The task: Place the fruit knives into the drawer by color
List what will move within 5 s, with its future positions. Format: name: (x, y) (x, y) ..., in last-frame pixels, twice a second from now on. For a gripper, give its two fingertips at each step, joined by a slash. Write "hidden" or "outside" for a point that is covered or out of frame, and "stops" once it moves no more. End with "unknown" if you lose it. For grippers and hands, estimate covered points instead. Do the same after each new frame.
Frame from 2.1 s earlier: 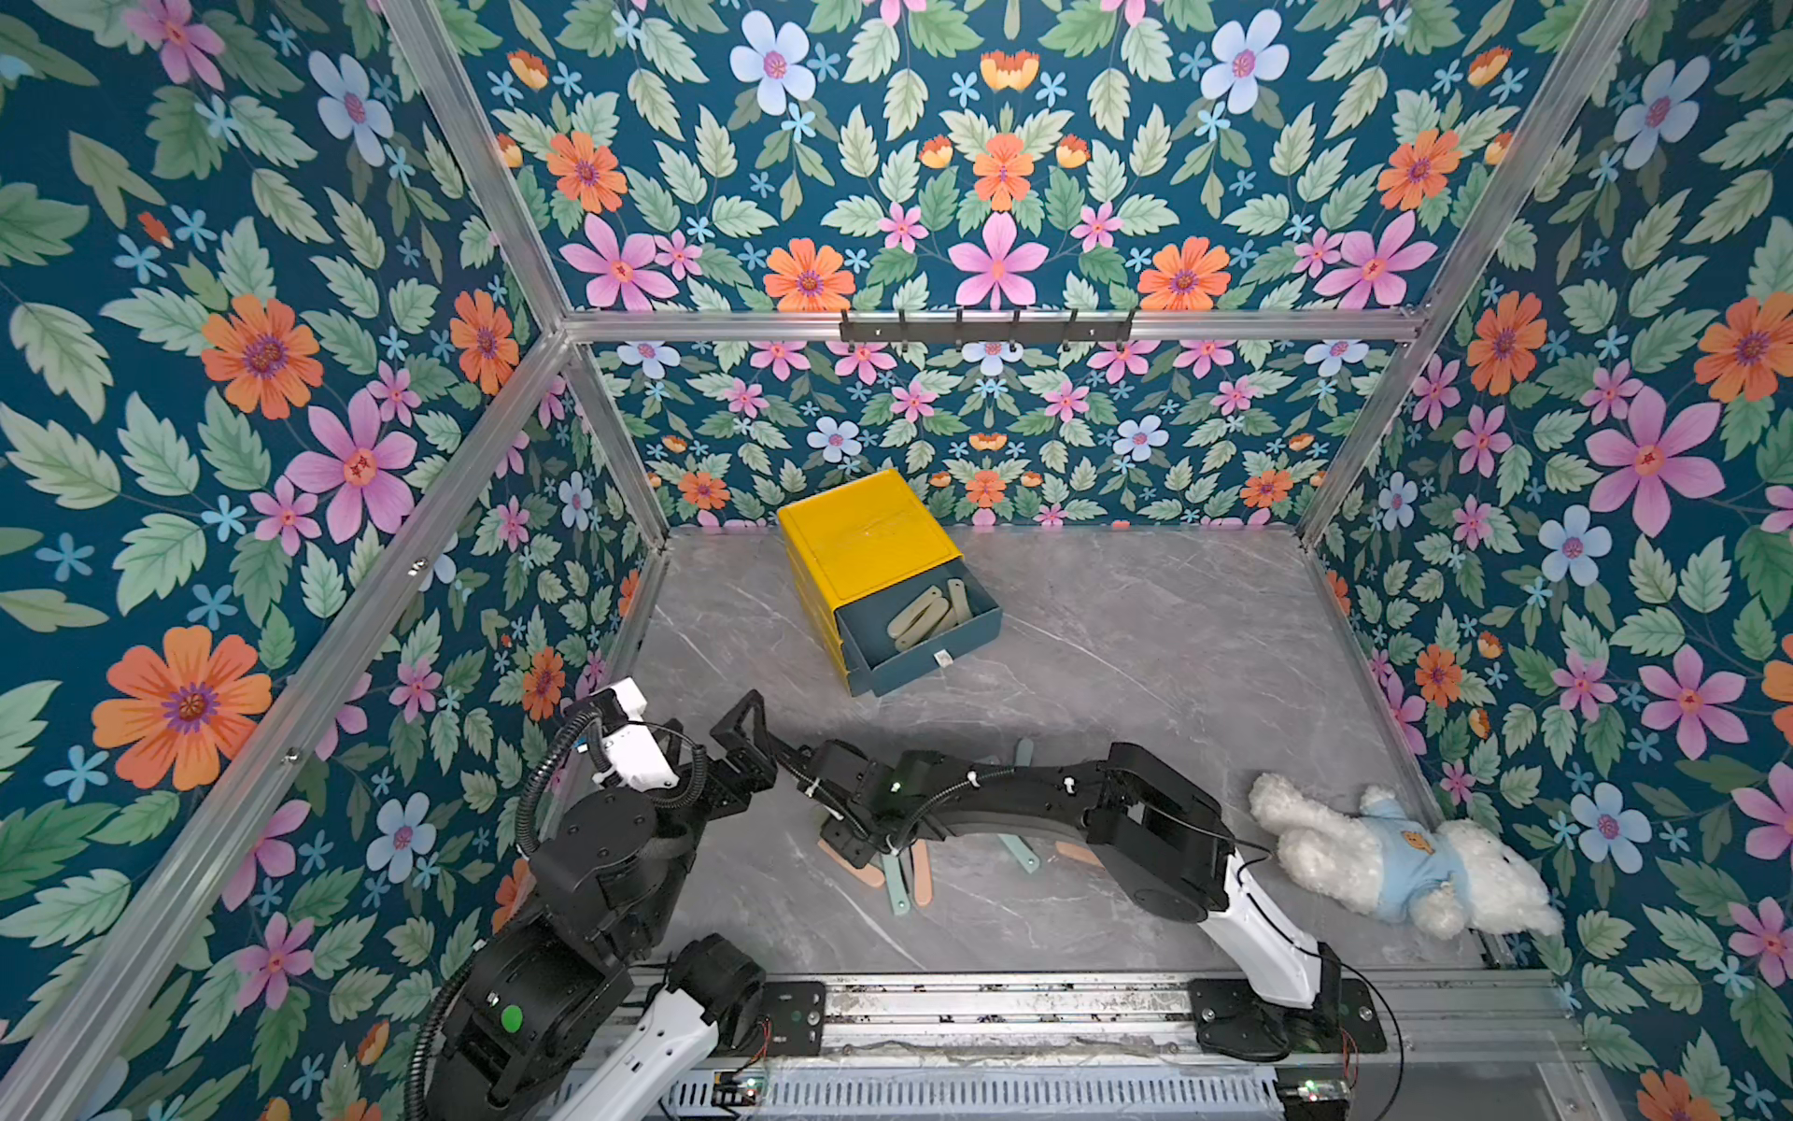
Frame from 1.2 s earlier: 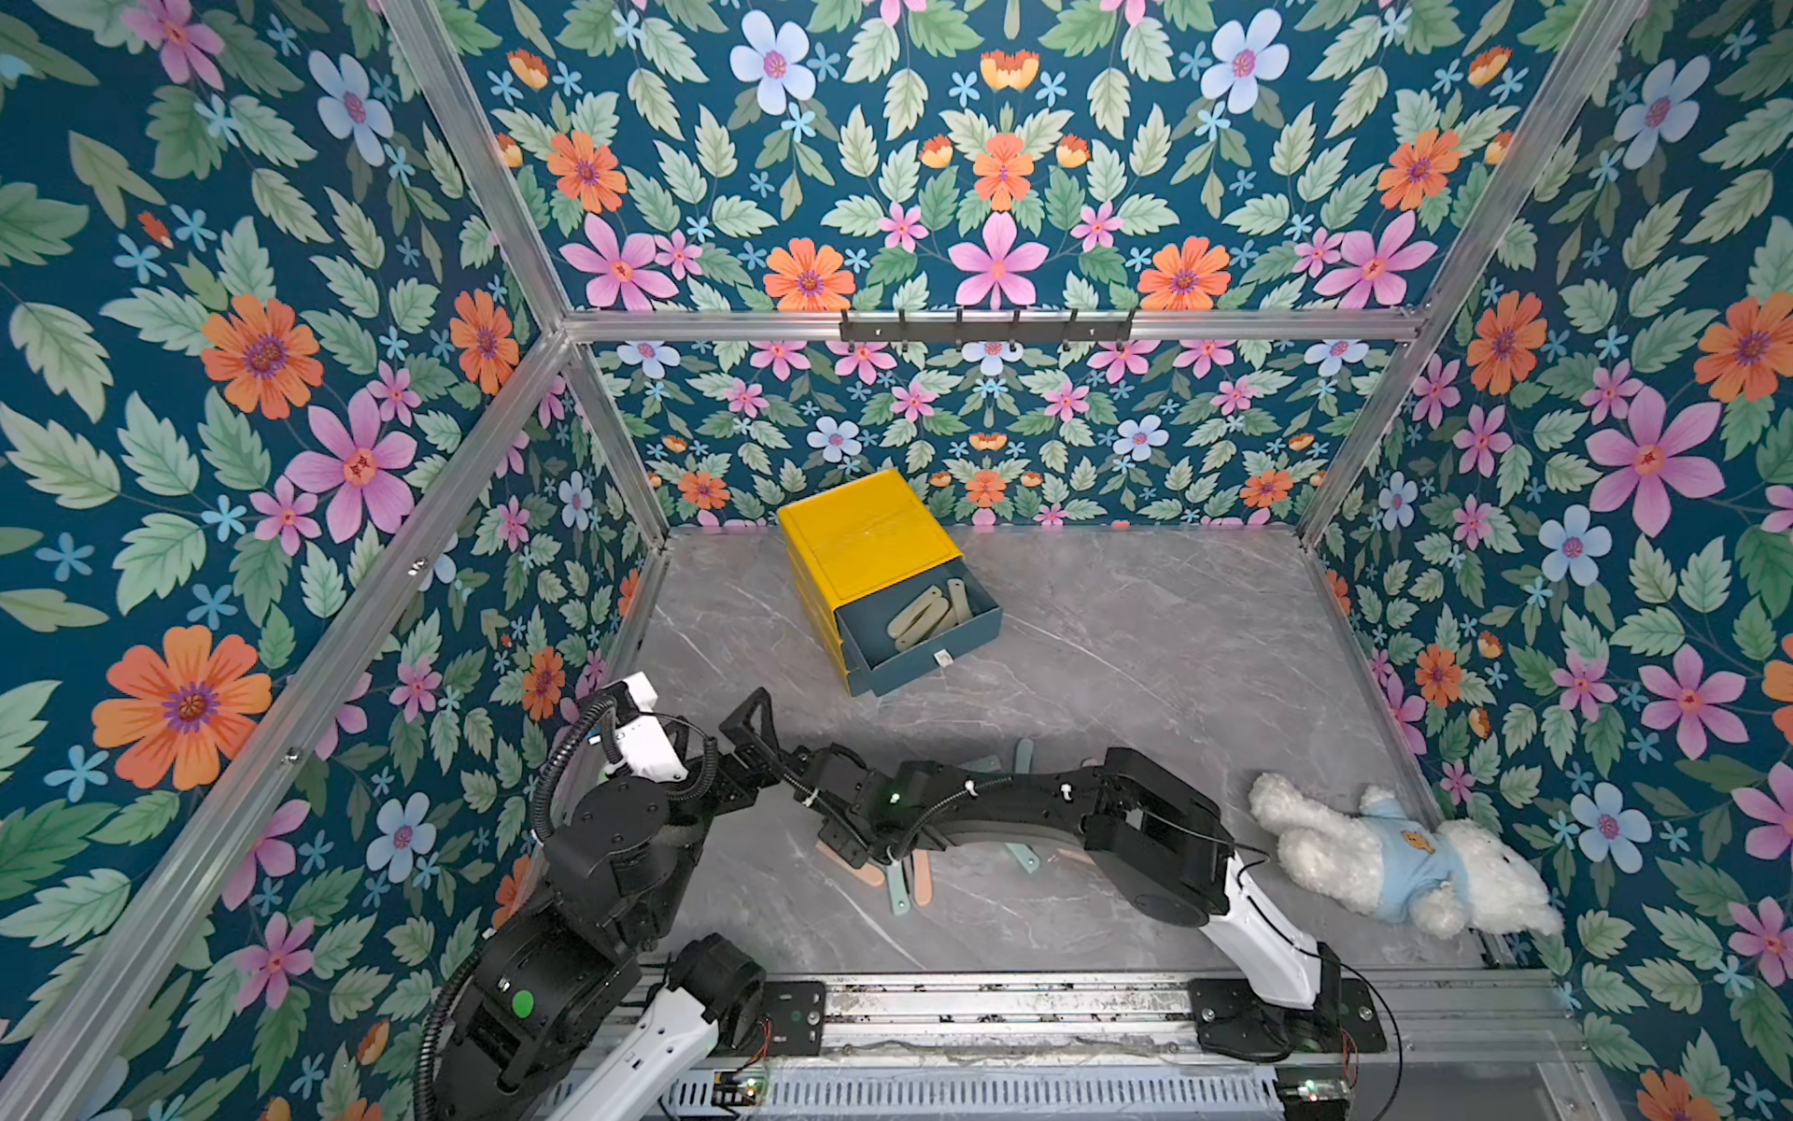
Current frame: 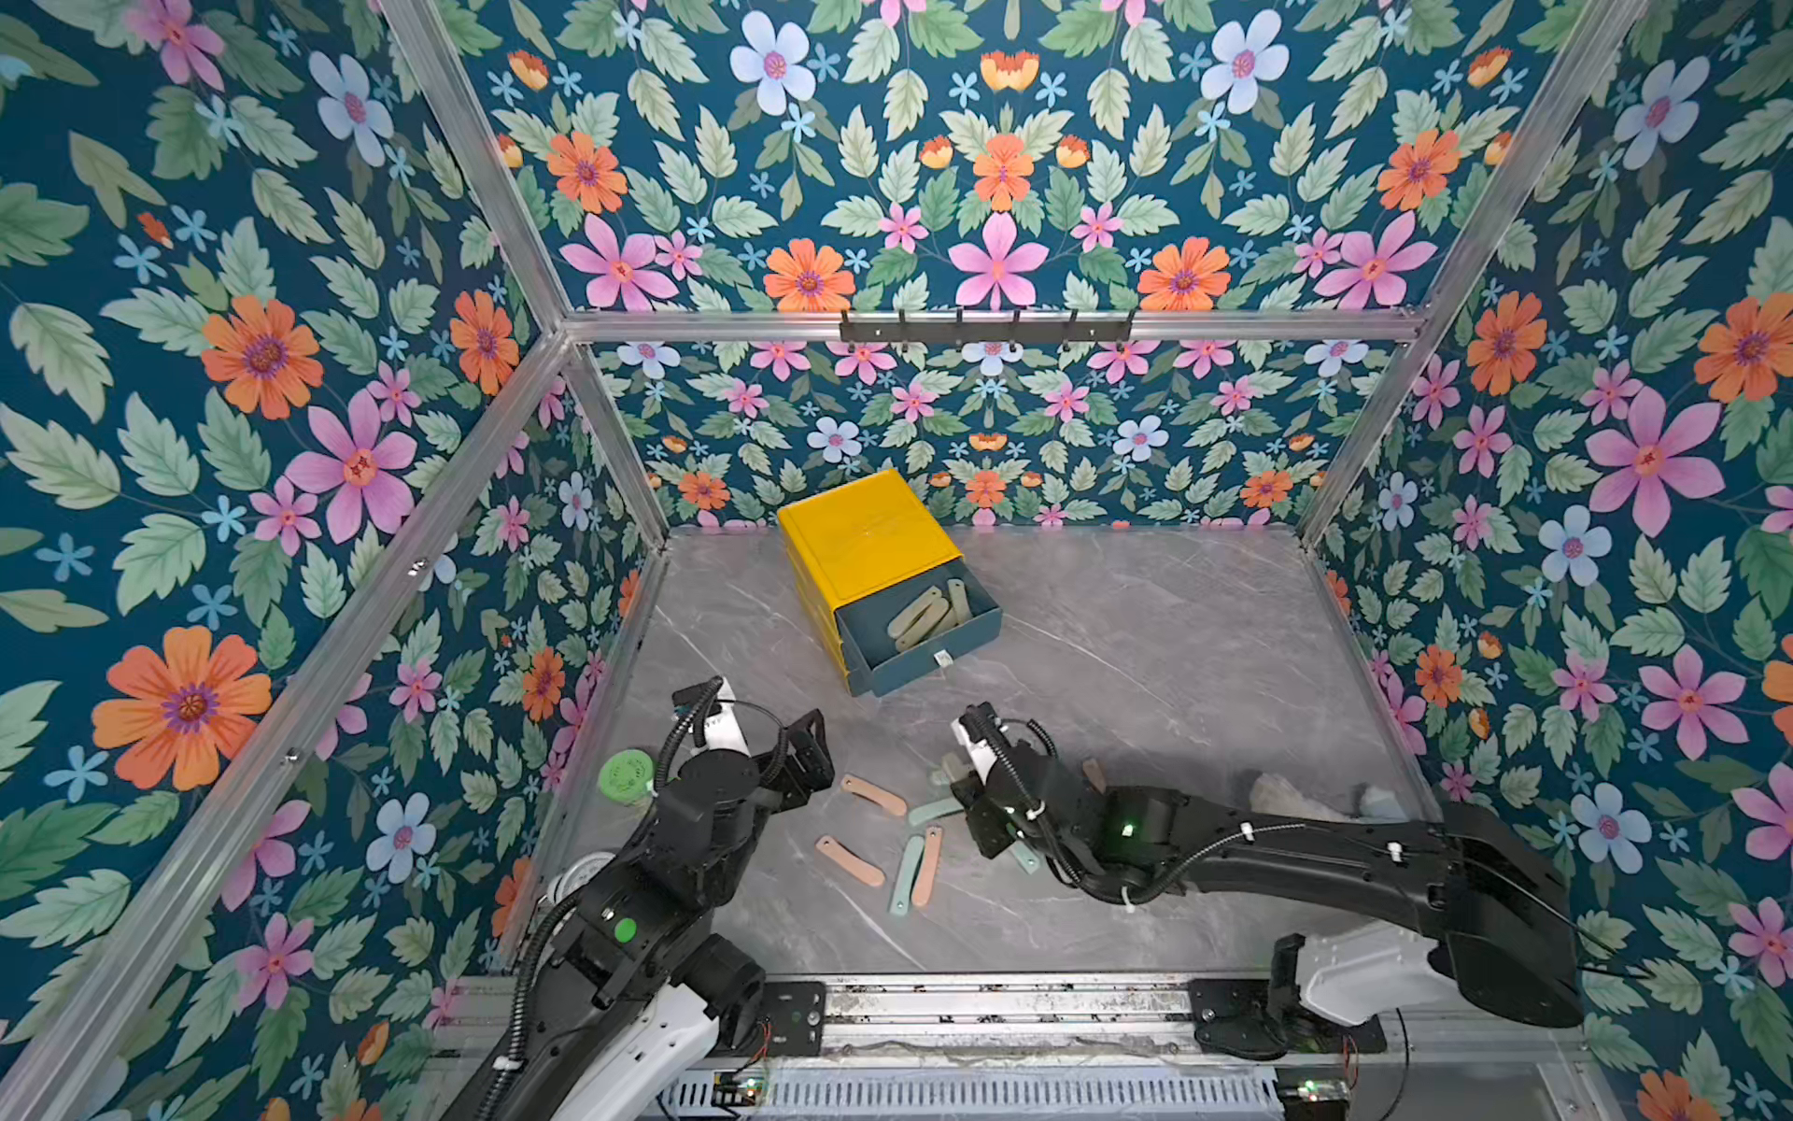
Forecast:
olive green fruit knife: (955, 768) (939, 607) (933, 592) (928, 608) (927, 611) (927, 611) hidden hidden hidden hidden hidden
teal top drawer: (919, 625) (919, 625) (919, 625) (919, 625) (919, 625) (916, 622) (903, 604) (893, 589) stops
robot's left gripper: (748, 737)/(822, 715) (777, 755)/(846, 734) (783, 741)/(852, 719) (805, 632)/(879, 612) (845, 540)/(905, 518) (853, 547)/(910, 525) stops
robot's right gripper: (954, 788)/(968, 779) (949, 610)/(963, 605) (924, 575)/(937, 571) (929, 552)/(961, 545) (980, 640)/(1011, 641) (960, 625)/(991, 631) (933, 595)/(962, 605) (907, 582)/(933, 596) (914, 622)/(931, 635) (898, 616)/(910, 628) (911, 631)/(911, 632)

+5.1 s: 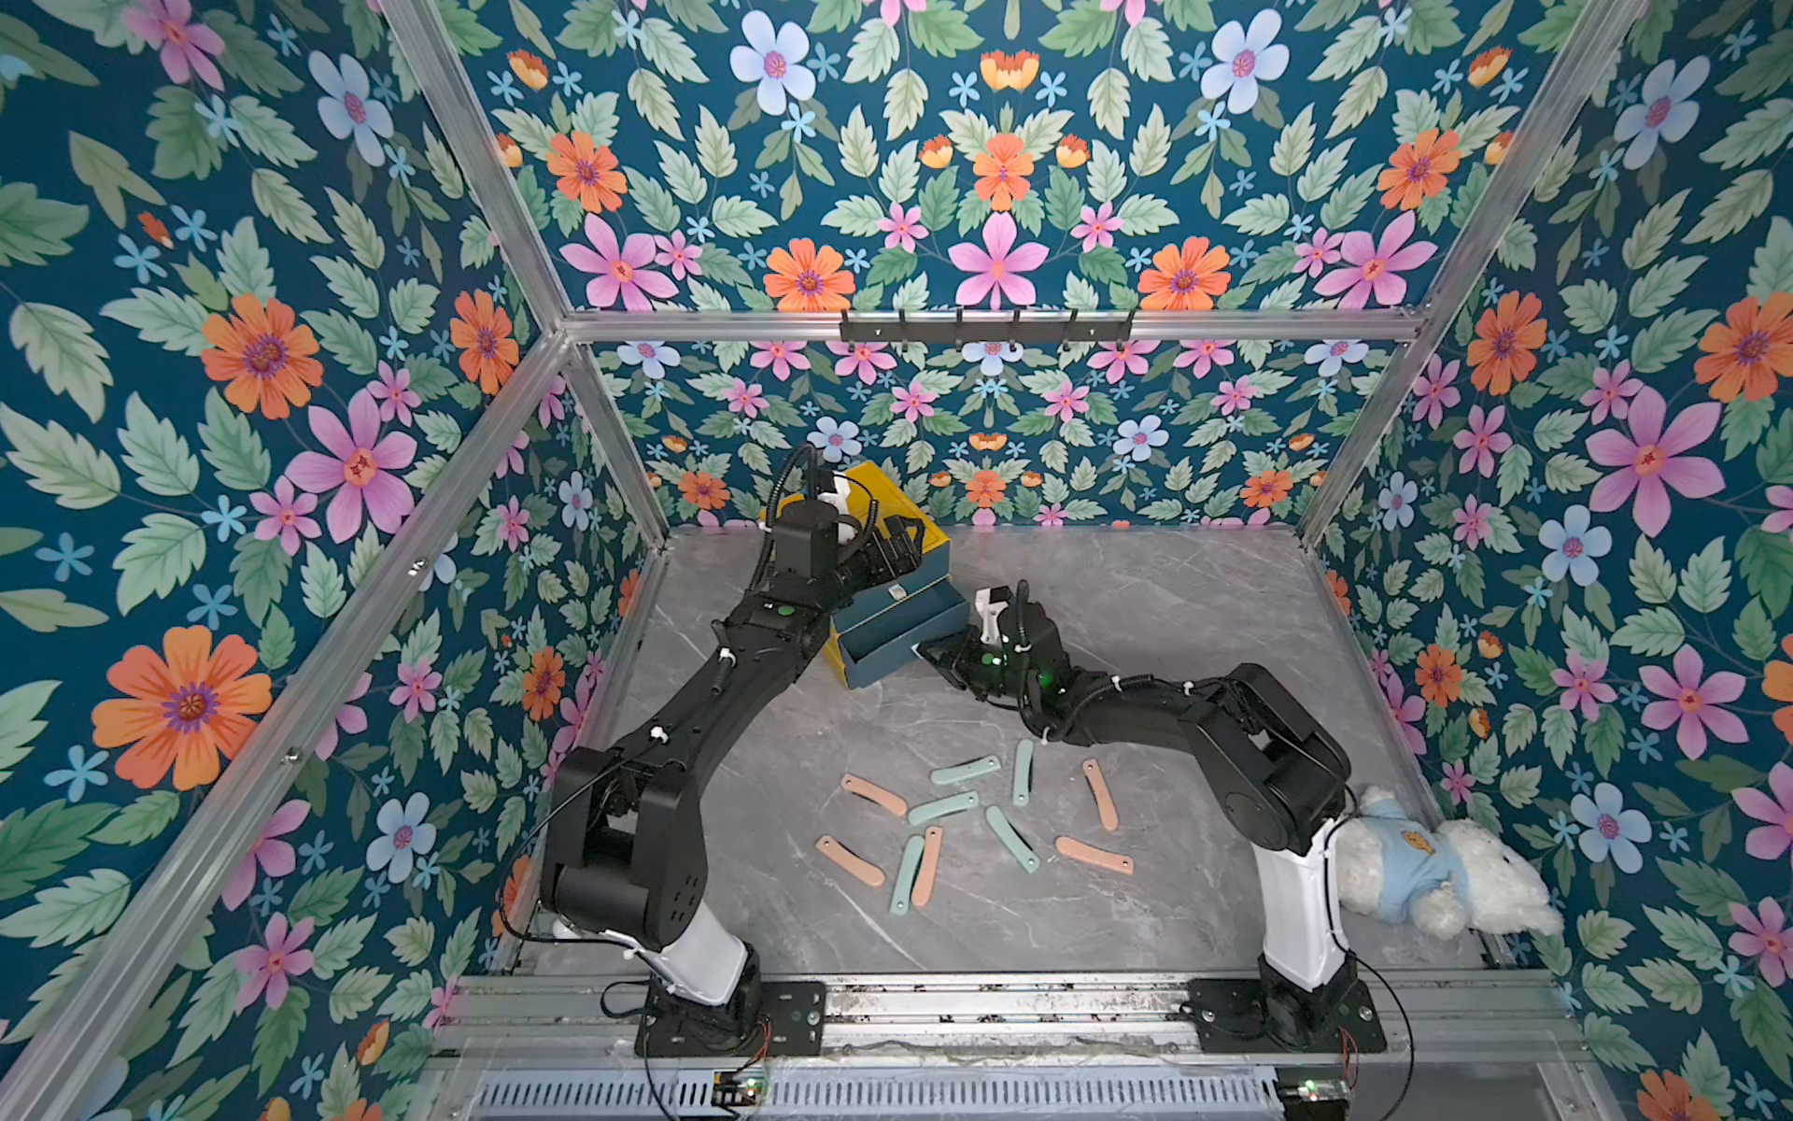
pink fruit knife: (1101, 796) (1101, 796) (1101, 796) (1101, 796) (1101, 796) (1103, 796) (1100, 787) (1029, 683) (961, 611) (931, 624) (924, 636)
robot's left gripper: (864, 545)/(919, 525) (866, 542)/(920, 523) (859, 499)/(915, 476) (829, 590)/(886, 573) (812, 708)/(870, 689) (814, 719)/(872, 700) stops
robot's right gripper: (921, 647)/(921, 648) (939, 674)/(942, 677) (946, 677)/(960, 689) (1017, 748)/(1044, 753) (1075, 788)/(1107, 791) (1093, 814)/(1118, 813) (1100, 813)/(1110, 813) (1040, 704)/(1051, 704) (934, 611)/(944, 613) (930, 608)/(951, 614) (979, 656)/(1001, 660)

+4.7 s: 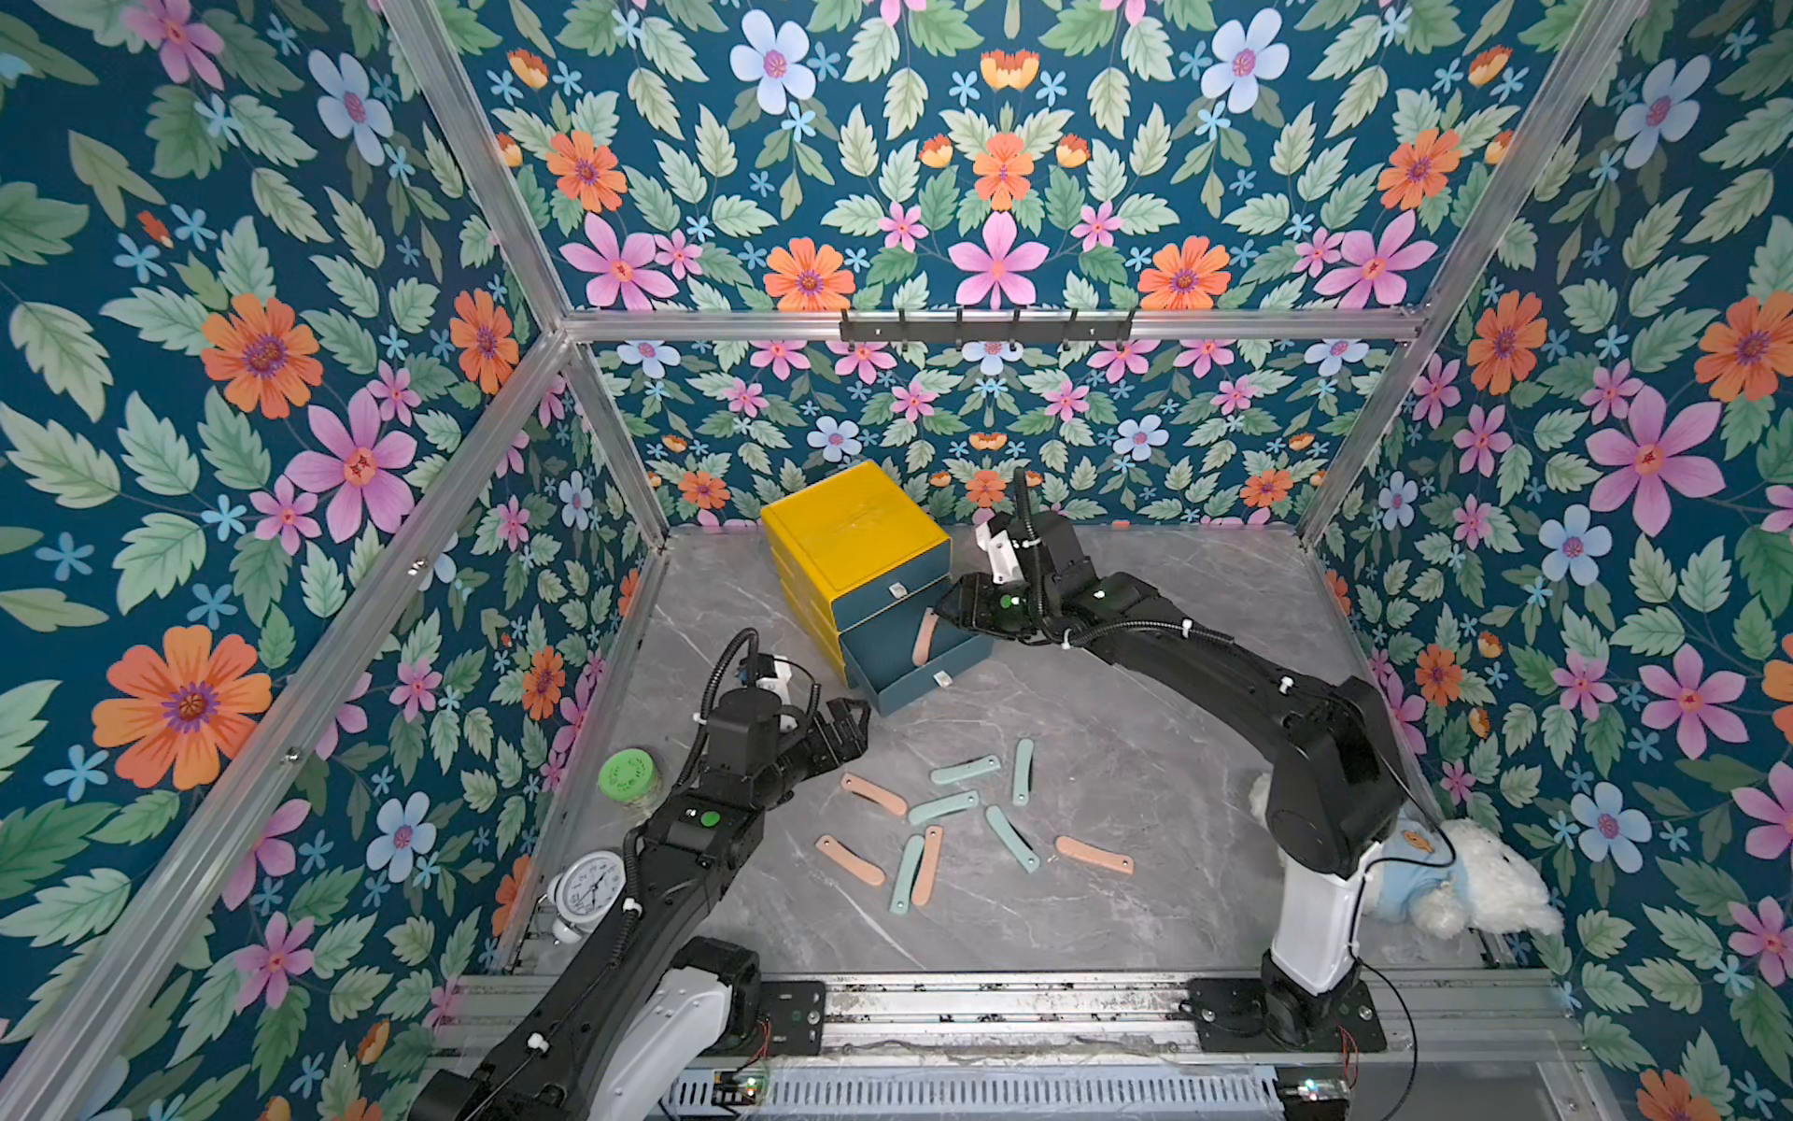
pink fruit knife: (849, 860) (849, 860) (849, 860) (849, 860) (844, 866) (835, 851) (826, 818) hidden hidden hidden (947, 642)
robot's left gripper: (809, 727)/(866, 705) (819, 746)/(874, 723) (825, 840)/(878, 814) (830, 869)/(867, 844) (832, 877)/(860, 864) (833, 872)/(843, 868) (812, 791)/(826, 786) (859, 626)/(873, 625) (927, 607)/(940, 610) (921, 595)/(961, 602) (888, 609)/(964, 616)
robot's right gripper: (936, 606)/(957, 612) (1002, 683)/(1024, 686) (1035, 739)/(1057, 741) (1041, 776)/(1062, 780) (1045, 785)/(1065, 789) (1044, 779)/(1063, 783) (1040, 771)/(1059, 775) (1039, 767)/(1059, 771) (1053, 773)/(1074, 778) (1064, 782)/(1087, 787) (1074, 806)/(1102, 812)

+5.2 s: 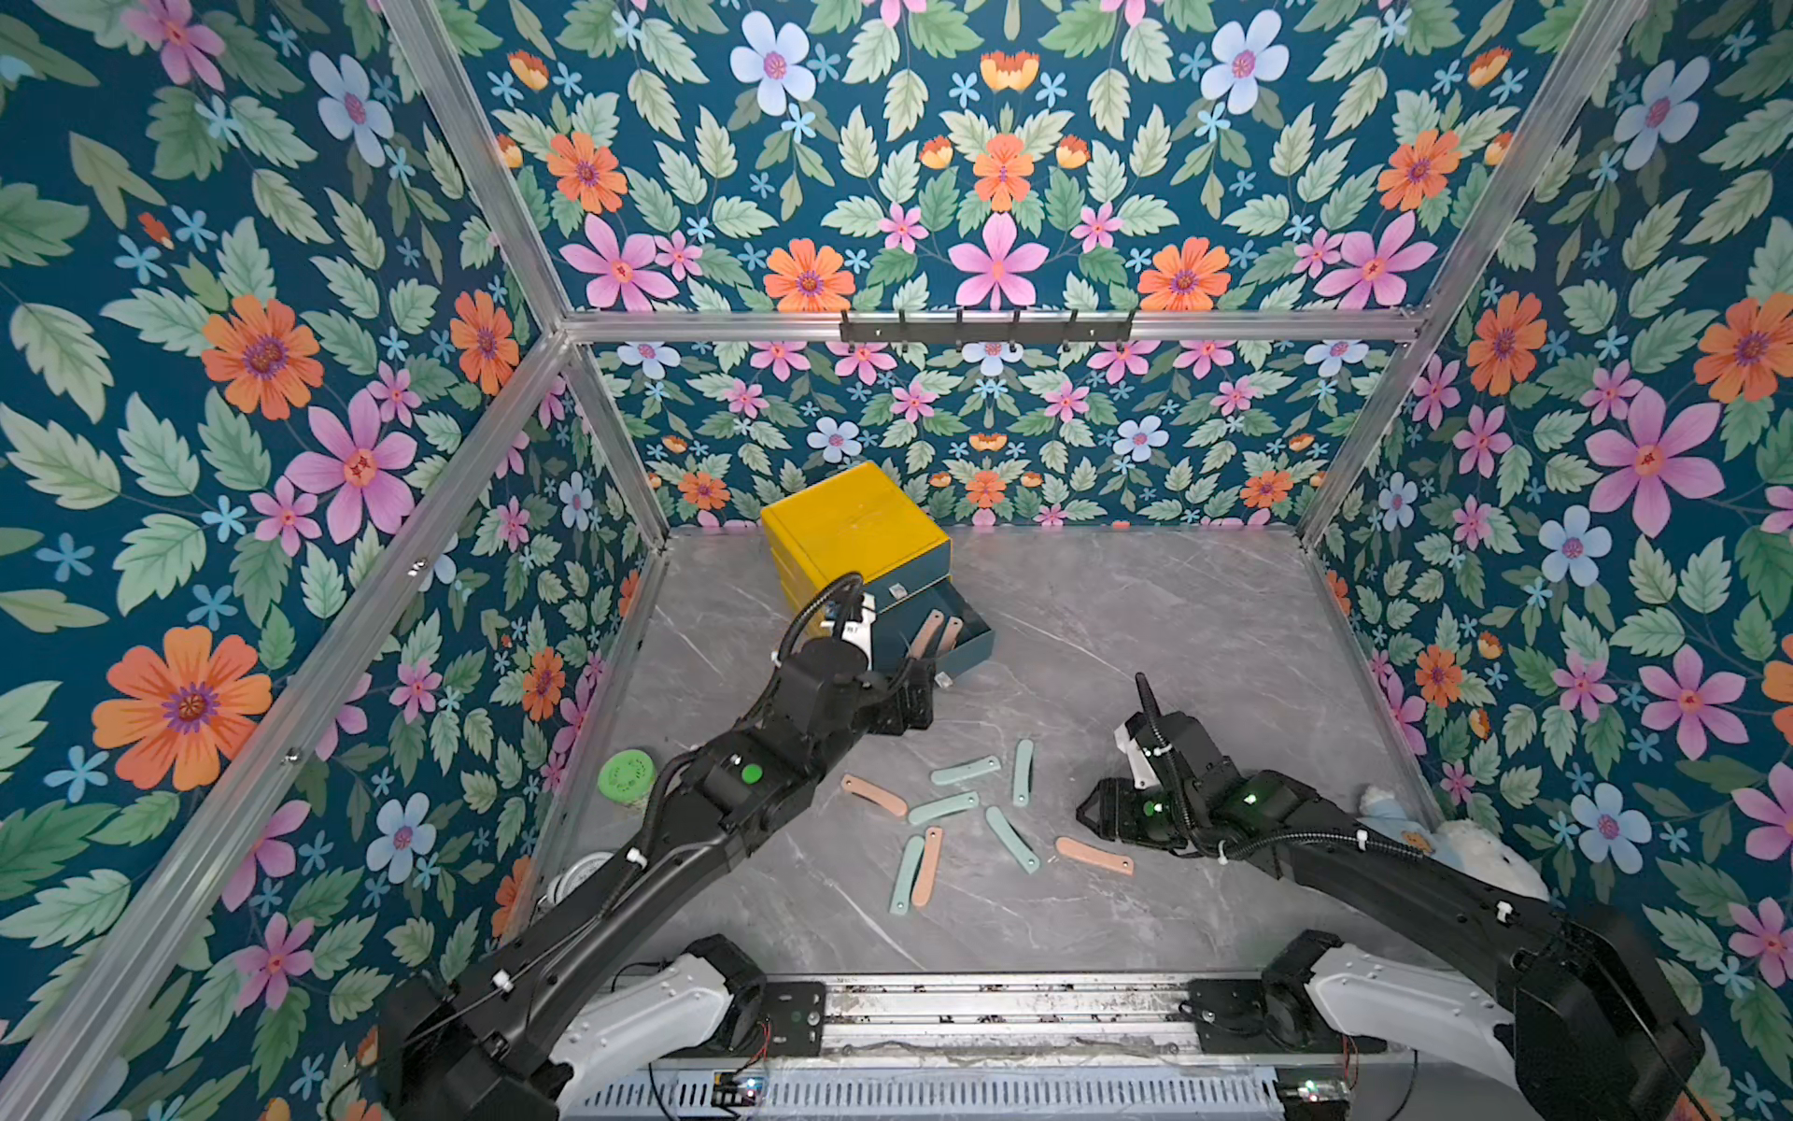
pink fruit knife: (1093, 855) (1093, 855) (1093, 855) (1092, 860) (1088, 870) (1084, 872) (1014, 687) (941, 608) (933, 645) stops
robot's left gripper: (859, 660)/(933, 664) (836, 720)/(907, 717) (835, 724)/(906, 721) (833, 725)/(904, 721) (832, 729)/(902, 724) (834, 725)/(904, 720) (821, 731)/(892, 723) (819, 738)/(889, 726) (820, 739)/(889, 725) (800, 708)/(871, 689) (748, 695)/(823, 672)
robot's right gripper: (1076, 817)/(1107, 823) (1074, 842)/(1108, 849) (1054, 865)/(1089, 861) (1065, 858)/(1105, 852) (1069, 876)/(1094, 867) (1075, 868)/(1086, 864) (1007, 685)/(1018, 683) (934, 603)/(944, 604) (941, 596)/(966, 599) (955, 707)/(980, 700) (895, 812)/(921, 792)

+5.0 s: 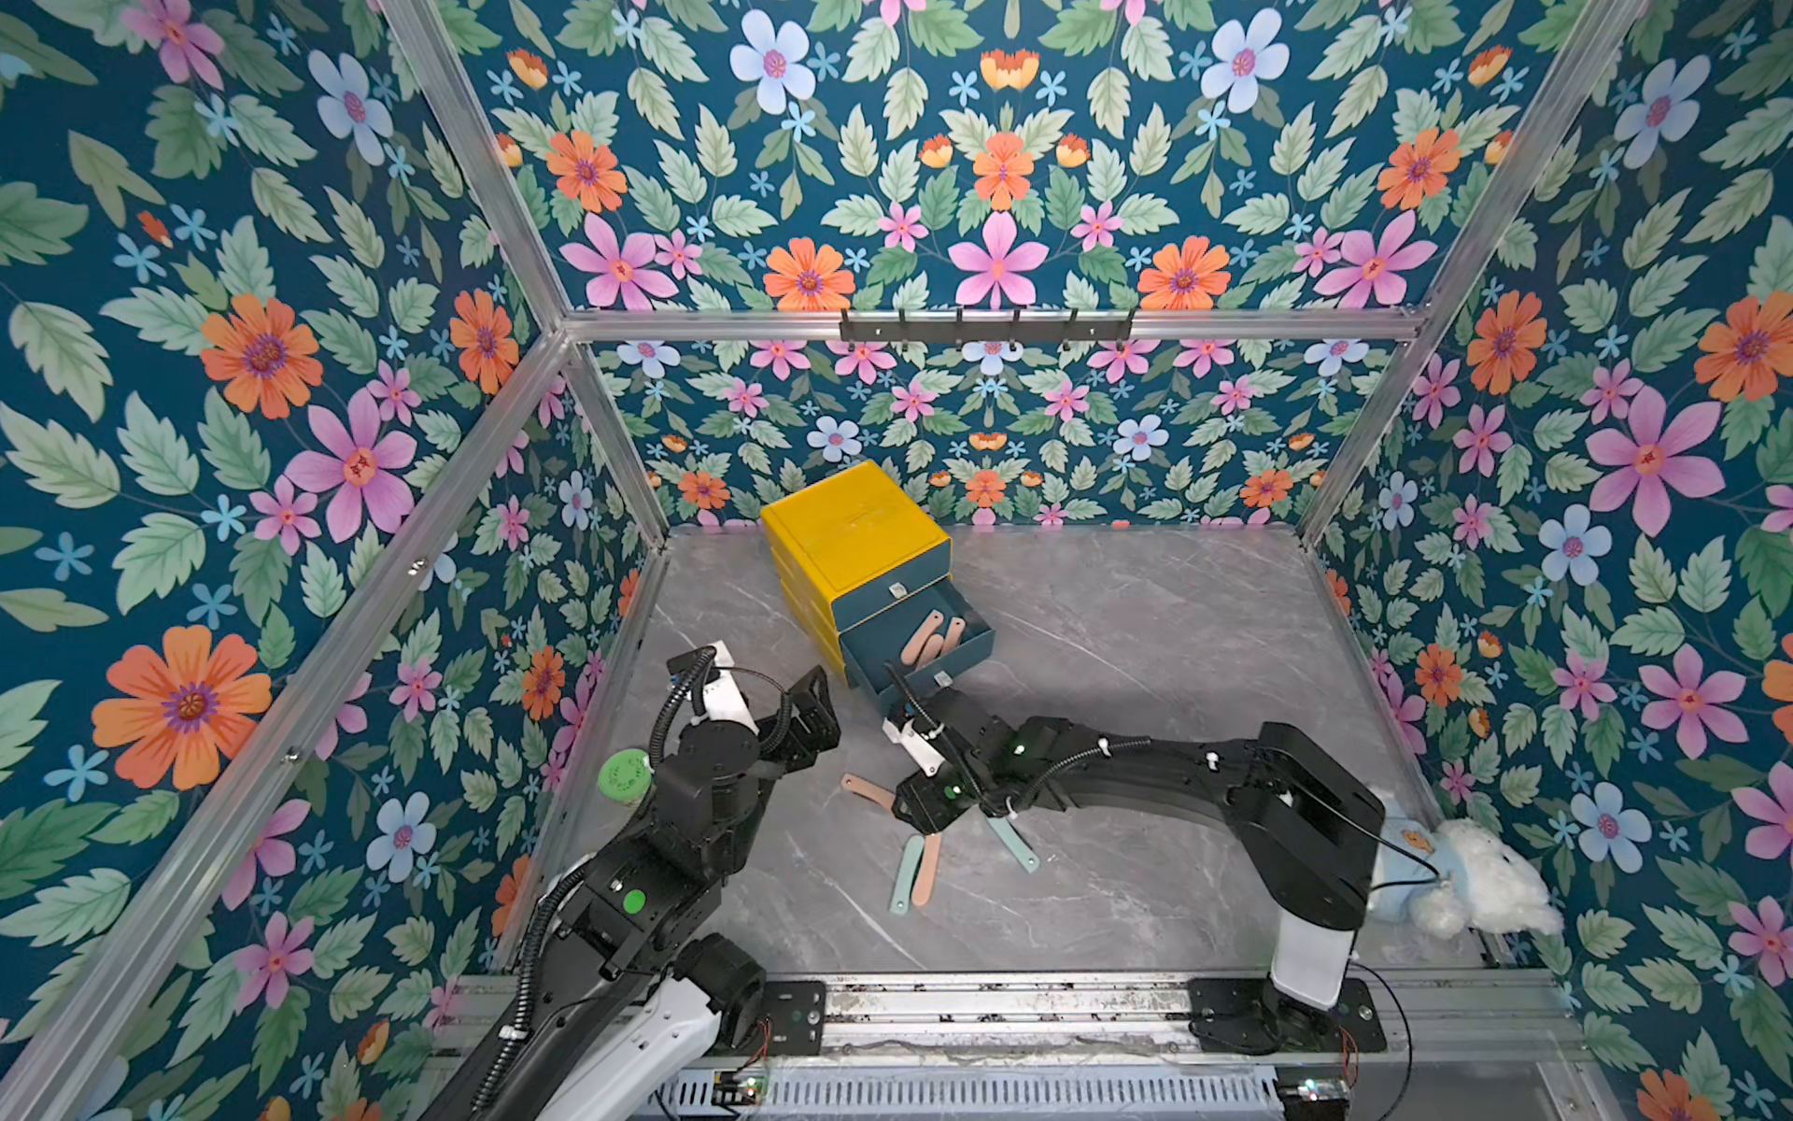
pink fruit knife: (874, 796) (874, 796) (874, 796) (874, 794) (915, 747) (965, 660) (951, 628) stops
robot's left gripper: (748, 695)/(823, 672) (716, 699)/(791, 675) (709, 704)/(786, 679) (720, 707)/(796, 683) (734, 725)/(809, 700) (751, 731)/(824, 707) (764, 732)/(836, 710) (777, 731)/(850, 713) (800, 731)/(872, 719) (881, 779)/(935, 781) (920, 860)/(963, 865)
robot's right gripper: (895, 812)/(921, 792) (881, 807)/(907, 786) (878, 816)/(892, 800) (893, 821)/(901, 811) (928, 792)/(938, 784) (974, 653)/(985, 650) (963, 633)/(974, 628) (953, 629)/(975, 617) (952, 615)/(984, 602) (1022, 703)/(1054, 696) (1064, 733)/(1097, 729)

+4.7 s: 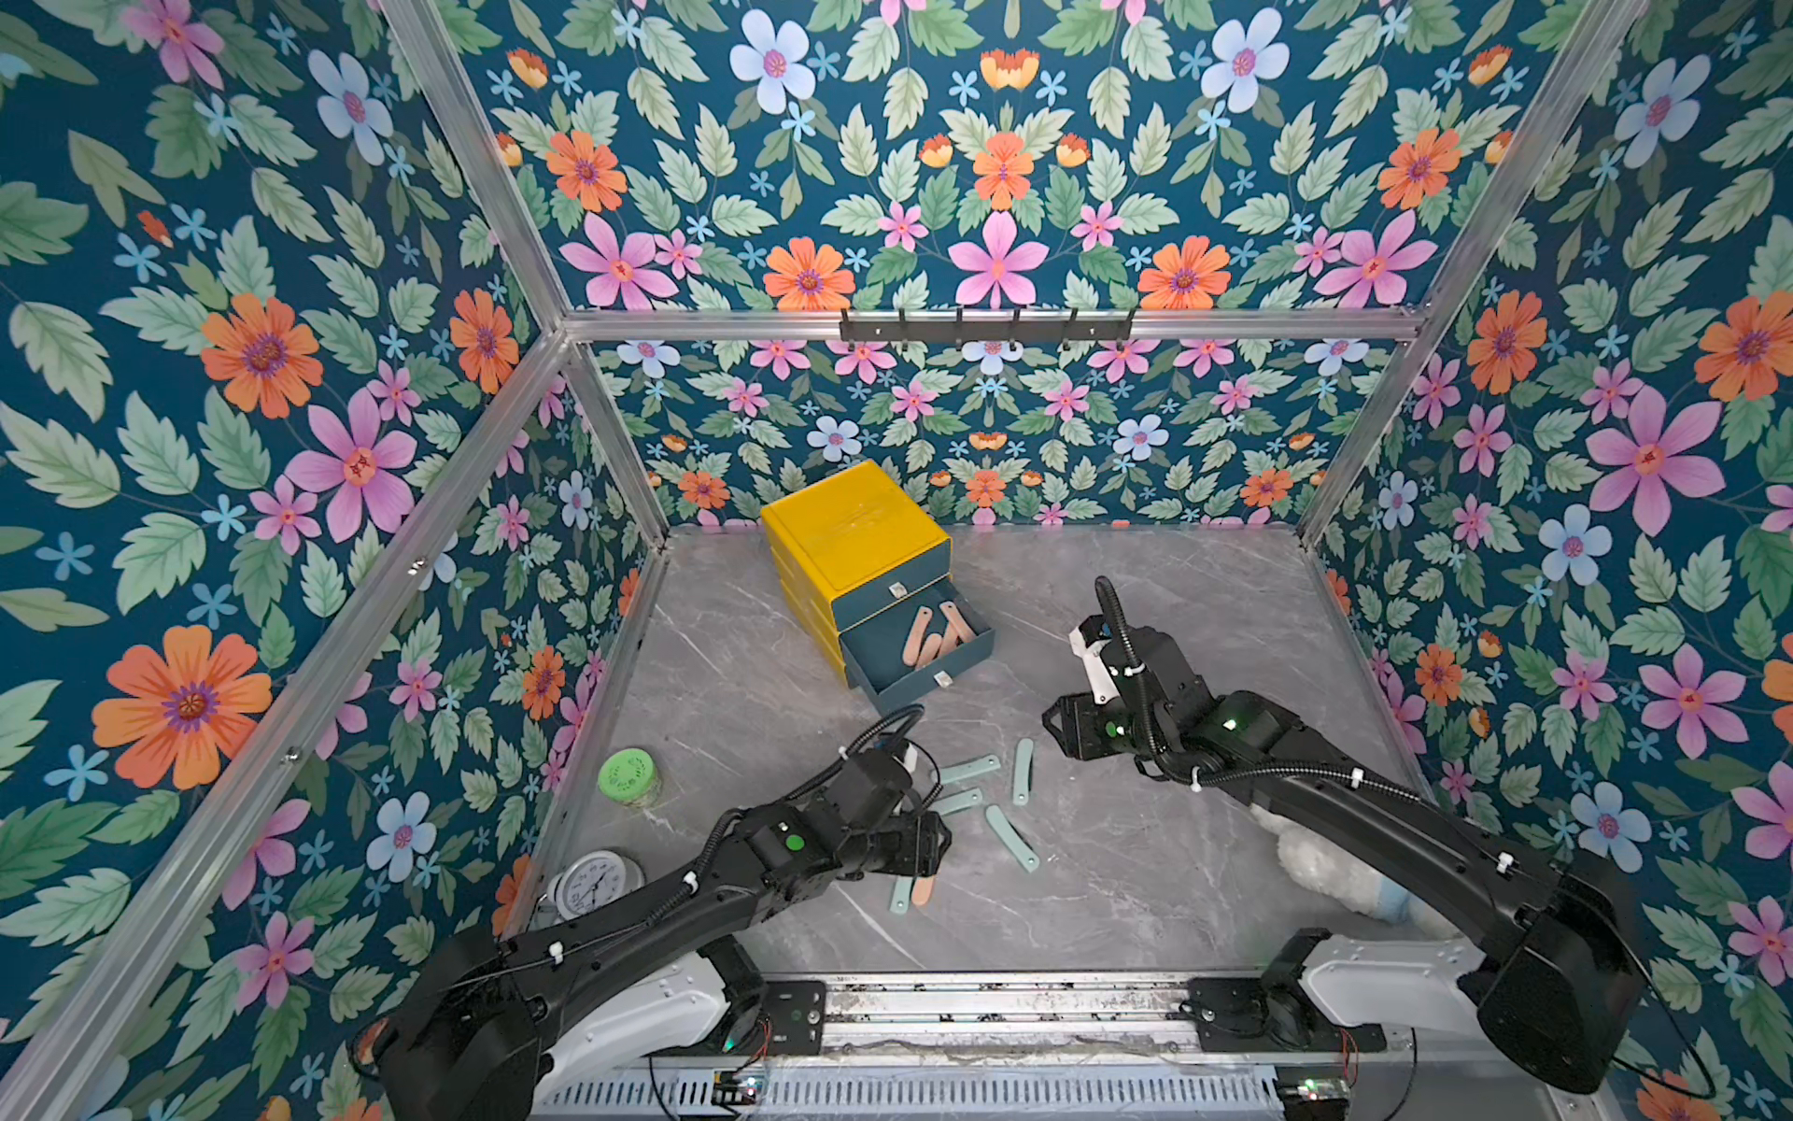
pink fruit knife: (924, 866) (924, 866) (924, 866) (929, 868) (936, 871) (947, 855) hidden hidden hidden (924, 647) (913, 631)
robot's left gripper: (902, 834)/(949, 838) (919, 865)/(962, 869) (919, 863)/(958, 868) (919, 858)/(948, 869) (935, 854)/(949, 860) (938, 757)/(954, 761) (903, 603)/(919, 608) (901, 610)/(935, 623) (862, 523)/(934, 526) (853, 537)/(916, 530) (856, 536)/(917, 529)
robot's right gripper: (1043, 721)/(1075, 716) (1070, 737)/(1103, 733) (1075, 735)/(1107, 732) (1082, 733)/(1115, 731) (1086, 730)/(1119, 728) (1087, 730)/(1120, 729) (1089, 736)/(1122, 736) (1085, 732)/(1118, 731) (1035, 720)/(1064, 720) (967, 698)/(994, 703) (929, 663)/(955, 672)

